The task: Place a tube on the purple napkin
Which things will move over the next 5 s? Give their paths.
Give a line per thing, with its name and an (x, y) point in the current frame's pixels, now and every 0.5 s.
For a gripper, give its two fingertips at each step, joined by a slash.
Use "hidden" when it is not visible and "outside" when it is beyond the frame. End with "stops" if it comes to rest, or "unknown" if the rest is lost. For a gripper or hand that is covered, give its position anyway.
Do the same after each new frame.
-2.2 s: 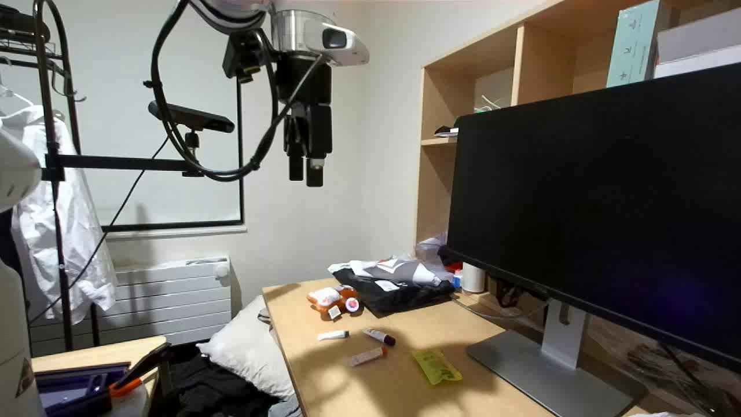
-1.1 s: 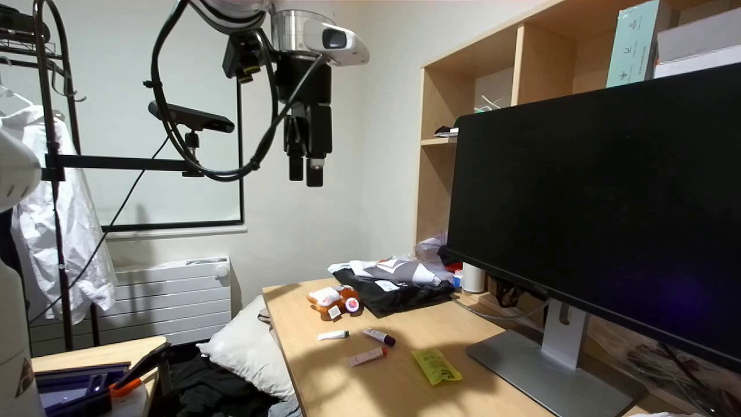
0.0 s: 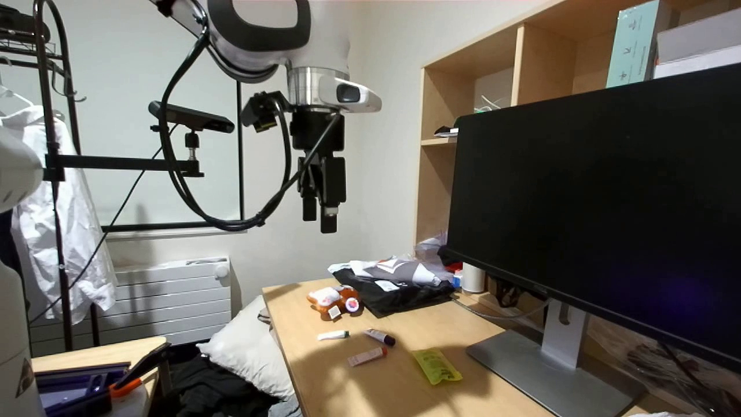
pink tube with orange cap: (367, 357) (367, 357) (367, 357) (367, 357) (367, 357) (367, 357) (367, 357) (368, 352) (389, 343) (419, 328) (436, 342)
gripper: (328, 232)/(311, 222) (326, 236)/(309, 225) (333, 300)/(316, 285) (358, 351)/(343, 330) (365, 352)/(350, 332) (378, 355)/(363, 334) (384, 360)/(373, 342) (387, 353)/(382, 346) (409, 346)/(406, 341) (453, 327)/(449, 322) (462, 341)/(460, 334)

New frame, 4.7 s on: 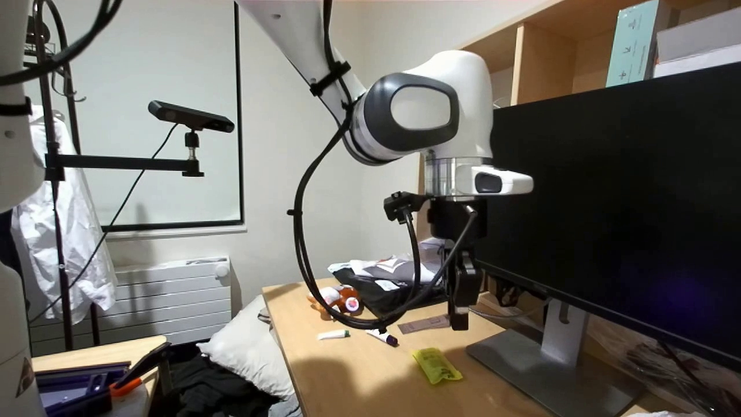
pink tube with orange cap: (430, 323) (439, 351) (448, 379) hidden hidden hidden hidden hidden hidden hidden hidden
gripper: (460, 329)/(456, 324) (461, 340)/(459, 334) (476, 371)/(473, 363) outside outside outside outside outside outside (429, 355)/(436, 319) (389, 316)/(382, 286)

